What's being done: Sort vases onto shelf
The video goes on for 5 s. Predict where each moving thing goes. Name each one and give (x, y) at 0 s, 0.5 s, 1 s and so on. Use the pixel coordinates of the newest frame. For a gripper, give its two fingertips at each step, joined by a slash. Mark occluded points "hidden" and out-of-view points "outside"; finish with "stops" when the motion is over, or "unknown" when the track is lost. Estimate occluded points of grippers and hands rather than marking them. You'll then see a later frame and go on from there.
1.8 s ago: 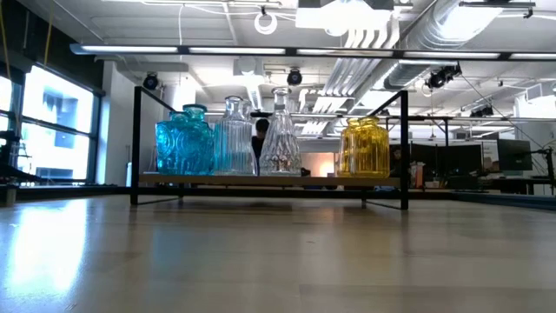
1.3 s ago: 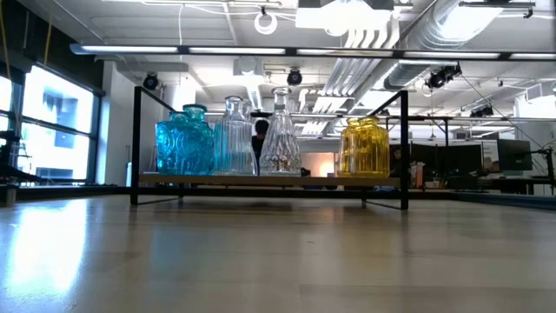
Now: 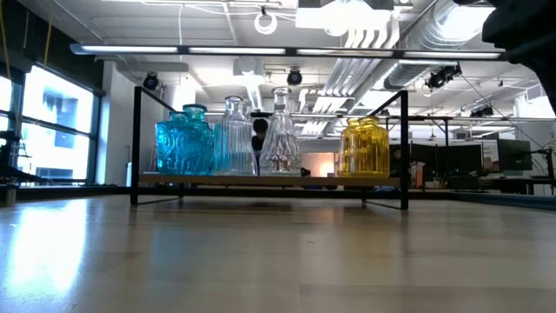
yellow diamond-pattern glass vase: hidden hidden hidden hidden hidden hidden hidden (422, 62) (354, 67) (325, 79) (305, 107)
robot's right gripper: outside outside outside outside outside outside (469, 128)/(499, 141) (366, 45)/(384, 55) (320, 56)/(333, 60) (300, 59)/(312, 63) (281, 90)/(292, 93)

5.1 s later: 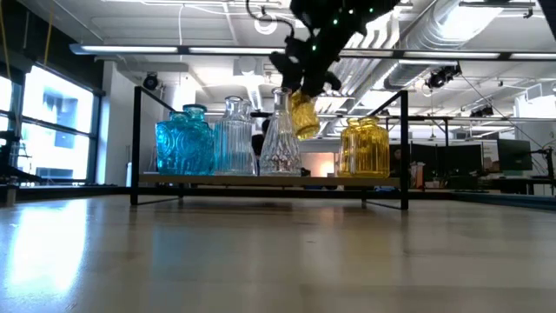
yellow diamond-pattern glass vase: (301, 113) (301, 137) (305, 143) (310, 149) (311, 152) stops
robot's right gripper: (279, 100)/(290, 103) (279, 125)/(290, 127) (276, 126)/(288, 127) (294, 132)/(307, 134) (293, 136)/(309, 139) (294, 114)/(309, 118) (295, 77)/(297, 79) (286, 65)/(286, 65) (272, 106)/(272, 106) (280, 127)/(280, 127) (295, 132)/(295, 132)

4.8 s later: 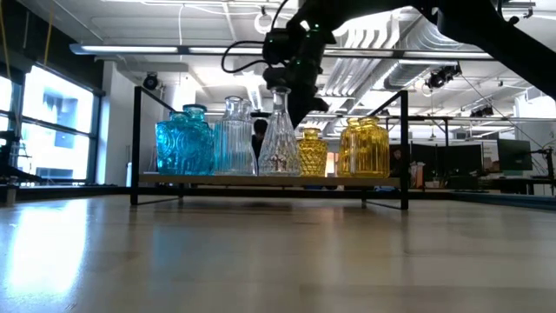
yellow diamond-pattern glass vase: (311, 153) (320, 154) (329, 154) (336, 154) (340, 154) stops
robot's right gripper: (288, 130)/(288, 130) (302, 133)/(302, 133) (312, 135)/(312, 135) (320, 135)/(320, 135) (325, 136)/(325, 136) (326, 136)/(326, 136) (326, 136)/(326, 136) (327, 136)/(327, 136) (322, 128)/(322, 128) (335, 13)/(335, 13) outside

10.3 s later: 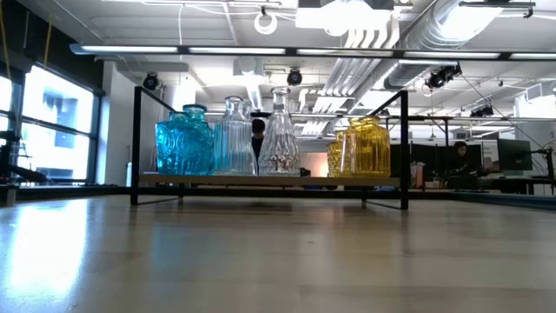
small clear glass vase: hidden hidden hidden hidden (221, 65) (257, 49) (295, 24) (311, 24) (318, 42) (309, 69) (309, 100)
robot's left gripper: outside outside outside (2, 63)/outside (159, 50)/(159, 27) (257, 18)/outside outside (299, 4)/outside (308, 22)/(315, 10) (303, 50)/(310, 42) (306, 87)/(313, 81)

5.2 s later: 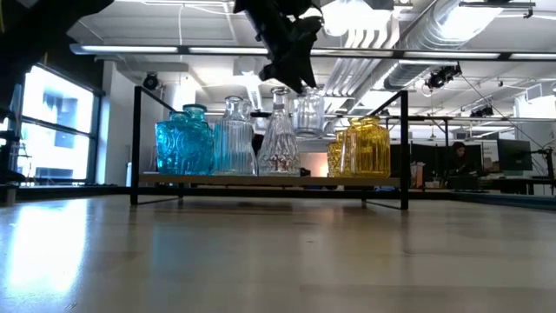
small clear glass vase: (308, 113) (302, 137) (298, 158) stops
robot's left gripper: (305, 94)/(313, 88) (296, 110)/(303, 105) (291, 116)/(295, 113) (285, 117)/(292, 113) (273, 120)/(276, 112) (278, 114)/(280, 103) (286, 108)/(283, 107) (304, 118)/(296, 118) (302, 137)/(294, 138) (297, 138)/(293, 139) (298, 142)/(294, 142)

